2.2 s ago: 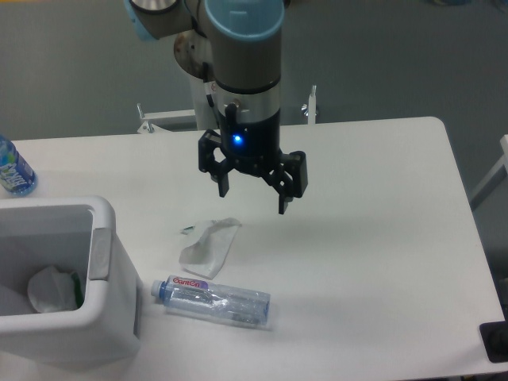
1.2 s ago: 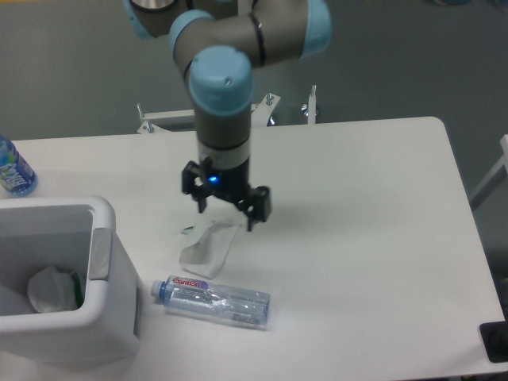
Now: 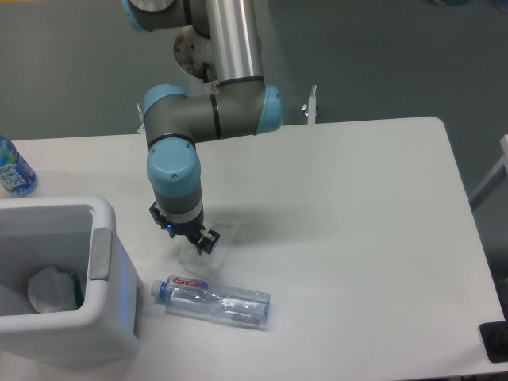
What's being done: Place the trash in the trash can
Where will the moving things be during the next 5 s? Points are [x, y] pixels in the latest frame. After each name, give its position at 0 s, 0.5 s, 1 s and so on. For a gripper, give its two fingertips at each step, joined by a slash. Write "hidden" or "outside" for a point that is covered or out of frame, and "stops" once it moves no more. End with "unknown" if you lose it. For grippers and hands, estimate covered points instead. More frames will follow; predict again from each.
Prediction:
white plastic wrapper: [210, 247] [216, 237] [227, 223] [206, 225] [162, 235] [92, 247] [61, 265] [66, 286] stops
gripper: [199, 248]/[178, 235] [188, 237]/[188, 237] [208, 205]/[208, 205] [209, 197]/[209, 197] [161, 210]/[161, 210] [59, 223]/[59, 223] [66, 240]/outside [84, 243]/[14, 213] [207, 262]/[139, 257] [265, 275]/[210, 285] [283, 284]/[242, 307]

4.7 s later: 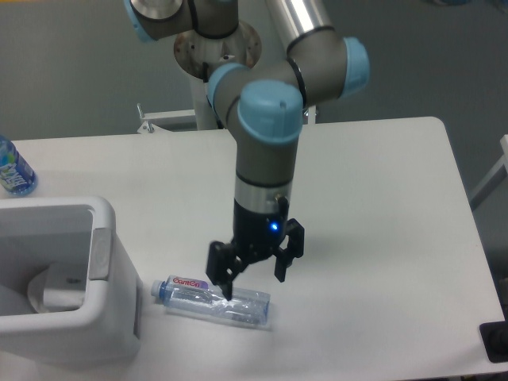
clear plastic water bottle: [213, 301] [213, 301] [213, 301] [211, 301] [212, 300] [217, 287] [220, 284] [253, 290] [242, 260] [148, 262] [60, 274]
gripper: [277, 278]/[228, 295] [281, 291]/[244, 317] [275, 291]/[244, 319] [267, 296]/[238, 325] [261, 303]/[234, 330] [256, 308]/[236, 327] [256, 308]/[237, 326] [303, 314]/[278, 334] [314, 268]/[273, 282] [189, 275]/[134, 281] [52, 308]/outside

